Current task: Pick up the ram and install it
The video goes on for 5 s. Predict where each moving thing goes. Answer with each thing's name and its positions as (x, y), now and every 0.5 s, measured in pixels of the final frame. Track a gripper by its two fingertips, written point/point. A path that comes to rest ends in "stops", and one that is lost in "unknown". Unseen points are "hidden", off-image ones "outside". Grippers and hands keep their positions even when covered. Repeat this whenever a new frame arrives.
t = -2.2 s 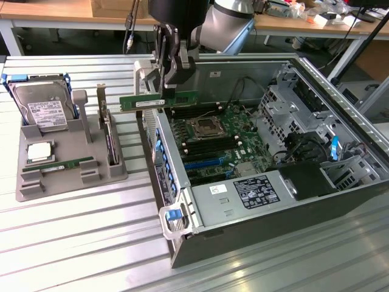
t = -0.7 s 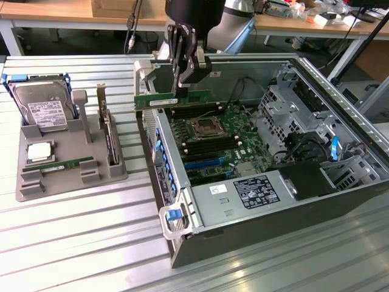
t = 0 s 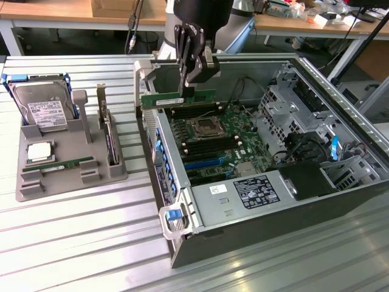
green RAM stick: (179, 100) (182, 99) (185, 99) (189, 99) (194, 99) (198, 99) (201, 98) (205, 98) (210, 97) (212, 97) (216, 97)
gripper: (185, 93)/(186, 94) (188, 93)/(188, 94) (192, 93)/(192, 93) (195, 92)/(196, 93) (200, 92)/(200, 93) (204, 92)/(205, 93) (208, 92)/(209, 92) (212, 91)/(213, 92) (216, 91)/(217, 92) (219, 91)/(219, 92) (222, 91)/(222, 91)

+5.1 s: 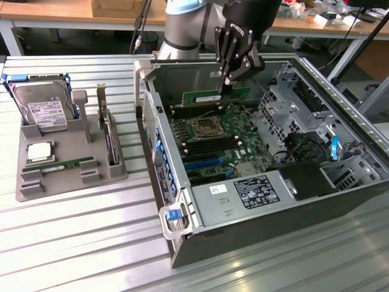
green RAM stick: (216, 97) (219, 97) (221, 97) (224, 96) (227, 96) (230, 96) (232, 96) (235, 96) (238, 95) (241, 95) (244, 95)
gripper: (223, 91)/(223, 91) (225, 90)/(226, 91) (228, 90)/(228, 91) (230, 90)/(230, 91) (233, 90)/(233, 91) (236, 90)/(237, 90) (238, 90)/(239, 90) (242, 89)/(242, 90) (245, 89)/(246, 90) (248, 89)/(249, 90) (250, 89)/(251, 89)

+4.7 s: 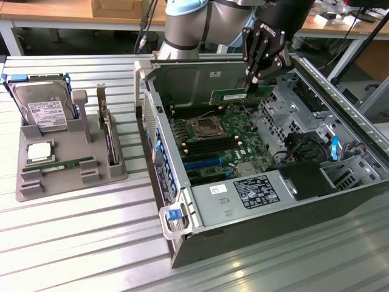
green RAM stick: (242, 95) (245, 95) (248, 95) (252, 95) (255, 94) (258, 94) (261, 94) (264, 94) stops
gripper: (249, 89)/(249, 90) (252, 89)/(253, 89) (256, 88)/(257, 89) (260, 88)/(260, 89) (263, 88)/(263, 89) (265, 88)/(266, 88) (268, 88)/(269, 88) (271, 87)/(271, 88) stops

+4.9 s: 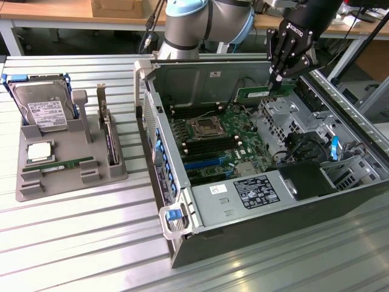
green RAM stick: (266, 93) (265, 93) (264, 94) (263, 97) (262, 99) (261, 100) (260, 101) (260, 102) (259, 103) stops
gripper: (272, 87)/(272, 87) (272, 87)/(272, 87) (271, 88)/(271, 89) (270, 91)/(270, 91) (268, 93)/(269, 94) (268, 94)/(268, 95) (267, 95)/(268, 96) (267, 97)/(267, 97) (266, 98)/(267, 98) (265, 99)/(266, 100) (264, 101)/(265, 101)

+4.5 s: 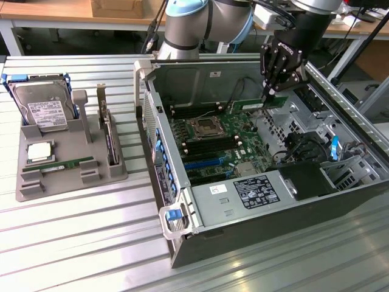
green RAM stick: (258, 105) (258, 106) (257, 107) (257, 108) (256, 109) (256, 110) (255, 111) (255, 112) (254, 113) stops
gripper: (265, 99)/(266, 100) (264, 101)/(265, 101) (264, 102)/(264, 103) (263, 103)/(264, 103) (263, 103)/(264, 104) (263, 104)/(263, 105) (262, 105)/(263, 106) (262, 106)/(262, 107) (261, 107)/(262, 108) stops

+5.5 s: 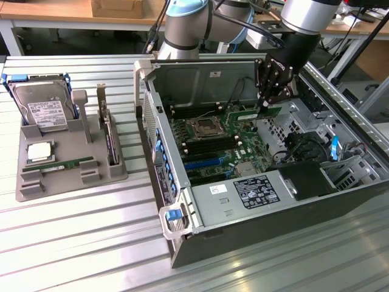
green RAM stick: (253, 116) (252, 117) (252, 118) (251, 119) (251, 120) (250, 121) (250, 122) (249, 123) (249, 124) stops
gripper: (260, 110)/(260, 111) (259, 111)/(260, 112) (258, 113)/(259, 113) (258, 114)/(258, 114) (257, 115)/(258, 116) (257, 116)/(257, 117) (256, 117)/(257, 118) (256, 118)/(256, 119) (255, 119)/(256, 120) stops

